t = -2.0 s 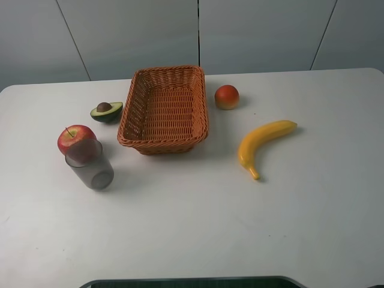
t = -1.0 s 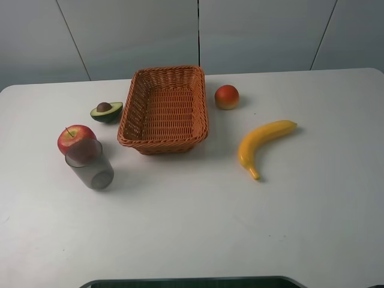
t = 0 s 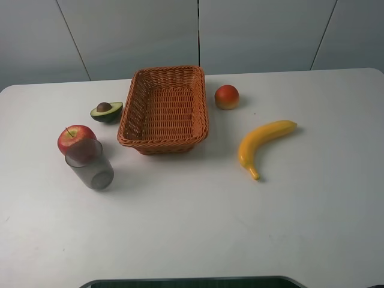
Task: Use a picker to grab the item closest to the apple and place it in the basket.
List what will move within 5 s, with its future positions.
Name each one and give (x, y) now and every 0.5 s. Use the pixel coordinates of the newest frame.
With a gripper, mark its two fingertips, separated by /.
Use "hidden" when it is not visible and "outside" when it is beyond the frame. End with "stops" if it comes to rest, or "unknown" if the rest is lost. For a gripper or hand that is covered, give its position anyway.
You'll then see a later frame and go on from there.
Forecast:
translucent gray cup: (89, 164) (89, 164) (89, 164) (89, 164) (89, 164) (89, 164) (90, 165) (92, 168) (93, 169) (92, 170) (74, 179)
black robot gripper: outside outside (53, 132)/(15, 133) (77, 152)/(41, 150) (107, 178)/(81, 172) (115, 167)/(93, 163) (121, 182)/(101, 174) (114, 180)/(97, 170) (112, 179)/(95, 168) (111, 180)/(95, 168) (94, 188)/(76, 176)

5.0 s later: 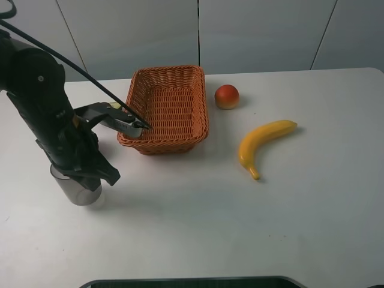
translucent gray cup: (76, 181) (66, 148) (67, 109) (114, 94) (146, 94) (157, 103) (161, 107) stops
black robot gripper: (95, 190)/(78, 178) (88, 156)/(69, 145) (90, 115)/(70, 105) (133, 100)/(112, 91) (163, 101)/(141, 92) (175, 110)/(149, 99) (184, 103)/(152, 93) (159, 87)/(125, 80) (97, 75)/(58, 74) (36, 66)/(3, 69) (2, 68)/(0, 72)

